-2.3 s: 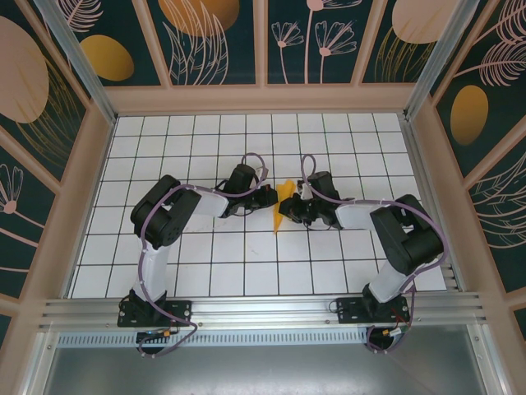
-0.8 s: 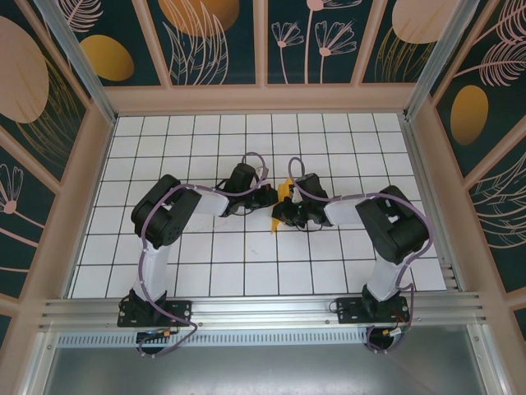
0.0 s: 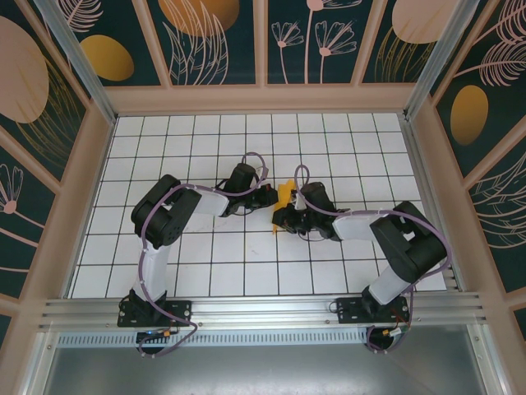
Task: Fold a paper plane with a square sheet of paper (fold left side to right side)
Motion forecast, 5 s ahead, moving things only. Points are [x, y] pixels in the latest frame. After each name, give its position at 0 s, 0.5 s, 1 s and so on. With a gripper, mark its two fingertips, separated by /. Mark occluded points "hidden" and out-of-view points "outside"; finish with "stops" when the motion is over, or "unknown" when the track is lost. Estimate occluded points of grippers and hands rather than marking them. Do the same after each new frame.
robot's left gripper: [277, 198]/[278, 198] [277, 198]/[278, 198] [277, 198]/[278, 198] [277, 198]/[278, 197] [278, 197]/[278, 197] [279, 197]/[279, 197] [278, 196]/[281, 195] [266, 205]/[271, 204] [287, 217]/[291, 217] [283, 220]/[286, 219] [282, 221]/[284, 220]
robot's right gripper: [271, 220]/[274, 222] [268, 220]/[270, 222] [266, 222]/[269, 224] [269, 217]/[273, 219] [289, 186]/[292, 188] [284, 190]/[287, 192] [284, 193]/[287, 195] [285, 192]/[288, 195] [285, 193]/[288, 195] [284, 192]/[288, 194] [287, 187]/[288, 188]

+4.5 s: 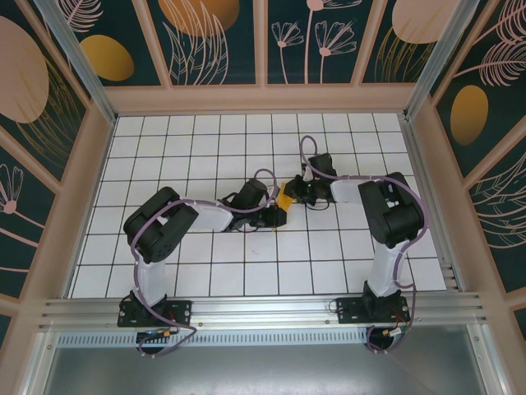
robot's left gripper: [283, 220]/[286, 219] [282, 221]/[284, 220] [282, 221]/[283, 221] [282, 221]/[283, 221] [282, 221]/[283, 221] [282, 220]/[283, 220] [282, 220]/[283, 220] [279, 224]/[280, 224] [275, 231]/[276, 231] [270, 240]/[270, 240] [281, 216]/[282, 216]
robot's right gripper: [284, 192]/[288, 194] [287, 187]/[288, 187] [276, 207]/[277, 207] [280, 203]/[281, 204] [288, 190]/[289, 191] [299, 174]/[300, 175] [296, 171]/[298, 172] [283, 190]/[285, 191] stops

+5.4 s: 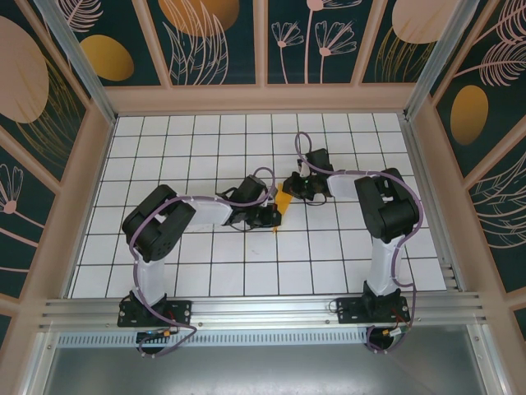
orange paper plane: [284, 200] [283, 201] [282, 203] [280, 206] [282, 207] [287, 210] [288, 211] [287, 211] [274, 185] [274, 173] [275, 169]
robot's left gripper: [280, 223]/[281, 223] [279, 223]/[280, 223] [268, 199]/[272, 199] [224, 195]/[237, 193] [217, 192]/[232, 189] [204, 194]/[228, 188] [194, 198]/[221, 190] [192, 199]/[220, 190] [192, 199]/[220, 192] [196, 201]/[224, 195] [197, 202]/[225, 196]
robot's right gripper: [283, 189]/[285, 190] [301, 177]/[303, 178] [296, 165]/[307, 169] [278, 205]/[291, 208] [281, 205]/[281, 206] [296, 208]/[308, 210] [283, 214]/[299, 215] [283, 221]/[292, 222] [275, 194]/[276, 194] [274, 180]/[275, 180] [272, 178]/[277, 178]

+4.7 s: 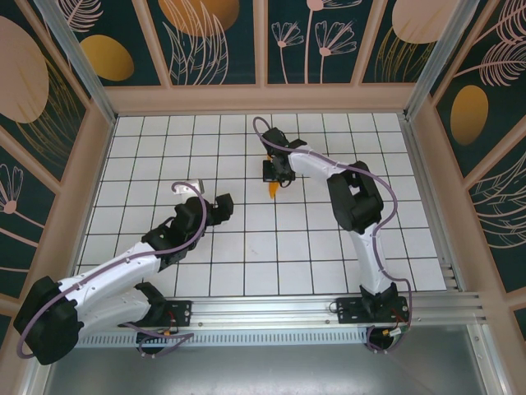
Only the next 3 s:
robot's left gripper: [197, 202]/[225, 196] [195, 202]/[223, 196] [177, 196]/[206, 186] [141, 192]/[169, 179] [129, 195]/[159, 183] [134, 189]/[163, 181] [133, 186]/[162, 178]
robot's right gripper: [274, 178]/[274, 178] [272, 177]/[282, 176] [307, 166]/[331, 168] [363, 188]/[390, 199] [356, 179]/[383, 184] stops

